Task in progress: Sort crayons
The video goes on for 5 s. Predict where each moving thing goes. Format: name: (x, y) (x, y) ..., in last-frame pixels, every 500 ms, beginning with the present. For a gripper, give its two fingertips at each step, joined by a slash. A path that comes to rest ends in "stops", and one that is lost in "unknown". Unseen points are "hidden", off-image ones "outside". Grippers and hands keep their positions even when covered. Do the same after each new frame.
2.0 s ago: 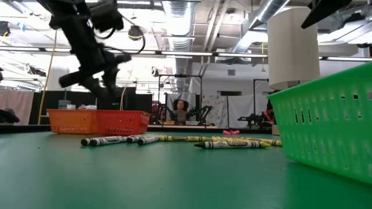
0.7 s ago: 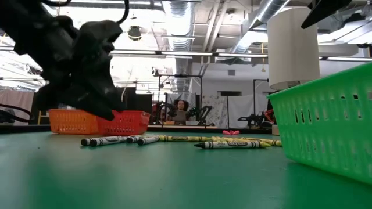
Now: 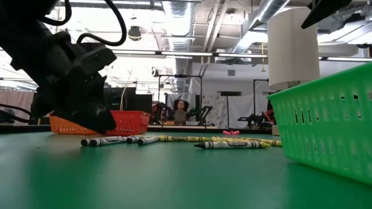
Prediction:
gray-wrapped black crayon: (101, 140) (101, 140) (101, 140) (101, 140) (101, 140) (101, 140) (83, 139) (69, 138) (61, 137) (58, 137) (58, 137)
gray-wrapped black crayon: (110, 140) (110, 140) (110, 140) (110, 140) (110, 140) (110, 140) (105, 140) (110, 141) (122, 142) stops
robot's left gripper: (107, 128)/(114, 125) (108, 127)/(116, 124) (107, 127)/(115, 124) (104, 131)/(112, 128) (108, 130)/(115, 126) (109, 129)/(118, 127) (110, 131)/(119, 132) (98, 132)/(109, 132) (98, 133)/(108, 134) (64, 100)/(72, 101) (59, 130)/(67, 130)

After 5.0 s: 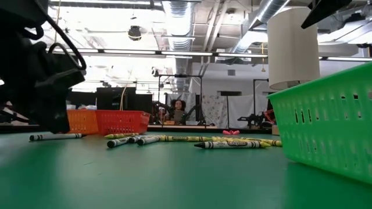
gray-wrapped black crayon: (58, 137) (59, 137) (55, 137) (87, 96) (111, 46) (104, 45) (99, 62) (92, 86) (81, 103) hidden hidden
robot's left gripper: (59, 130)/(67, 130) (58, 143)/(65, 144) (58, 137)/(58, 137) (95, 95)/(95, 95) (117, 46)/(118, 46) (106, 37)/(107, 37) (105, 61)/(105, 61) (96, 86)/(97, 86) (86, 100)/(87, 100) (86, 104)/(93, 102) (104, 90)/(114, 85)
robot's right gripper: (303, 27)/(301, 29) (303, 27)/(301, 29) (303, 27)/(301, 29) (303, 27)/(301, 29) (303, 26)/(301, 28) outside outside (345, 7)/(341, 12) stops

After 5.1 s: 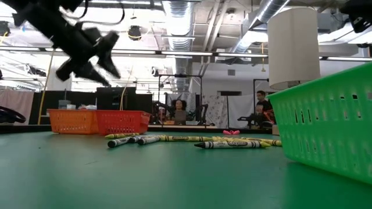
gray-wrapped black crayon: (122, 142) (122, 142) (122, 142) (122, 142) (122, 142) (122, 142) (122, 142) (122, 142) (123, 141) (127, 128) (134, 94)
gray-wrapped black crayon: (141, 139) (141, 139) (141, 139) (141, 139) (141, 139) (141, 139) (141, 139) (141, 139) (149, 139) (160, 139) (160, 139)
gray-wrapped black crayon: (149, 140) (149, 140) (149, 140) (149, 140) (149, 140) (149, 140) (149, 140) (149, 140) (159, 140) (174, 140) (174, 140)
robot's left gripper: (111, 83)/(120, 77) (129, 52)/(134, 40) (136, 65)/(142, 53) (142, 94)/(154, 91) (119, 92)/(134, 87) (113, 86)/(131, 78) (113, 112)/(132, 105) (113, 139)/(134, 136) (117, 143)/(126, 142) (119, 142)/(120, 142) (139, 93)/(140, 93)

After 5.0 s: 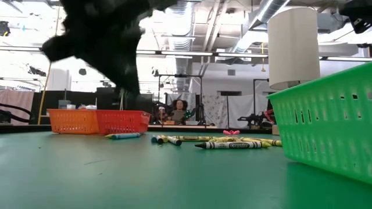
gray-wrapped black crayon: (134, 94) (113, 53) (87, 75) hidden hidden hidden hidden hidden hidden hidden hidden
yellow crayon: (122, 136) (122, 136) (122, 136) (122, 136) (122, 136) (122, 136) (122, 136) (122, 136) (128, 136) (135, 136) (143, 135)
robot's left gripper: (139, 93)/(140, 93) (111, 44)/(112, 44) (87, 75)/(88, 75) (88, 105)/(89, 104) (85, 106)/(94, 106) (125, 84)/(132, 79) (116, 94)/(123, 91) (118, 123)/(127, 124) (112, 141)/(120, 142) (120, 141)/(120, 141) (142, 126)/(142, 126)

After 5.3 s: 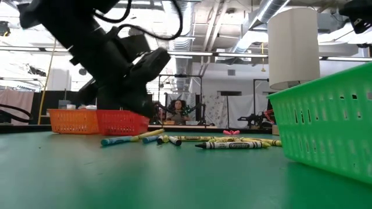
yellow crayon: (148, 135) (135, 138) (135, 138) (134, 138) (133, 138) (144, 125) (149, 99) (150, 58) (185, 32) (254, 15) (312, 16)
blue crayon: (118, 140) (110, 140) (110, 140) (110, 140) (112, 140) stops
robot's left gripper: (154, 114)/(154, 114) (155, 113)/(157, 113) (133, 125)/(148, 124) (131, 134)/(144, 134) (136, 142)/(140, 142) (145, 136)/(146, 136) (160, 100)/(160, 100) (152, 60)/(153, 59) (198, 12)/(199, 11) outside outside

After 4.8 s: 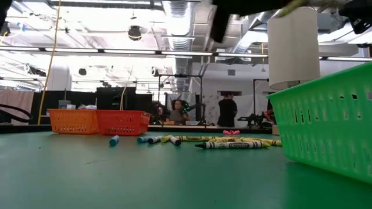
yellow crayon: (295, 5) (337, 34) (348, 76) (353, 121) (356, 157) stops
robot's left gripper: outside outside outside outside (299, 32)/(320, 17) (151, 70)/(161, 68) (110, 95)/(122, 92) (108, 113)/(121, 110) (114, 114)/(126, 112) (116, 126)/(128, 124) (111, 142)/(124, 141)

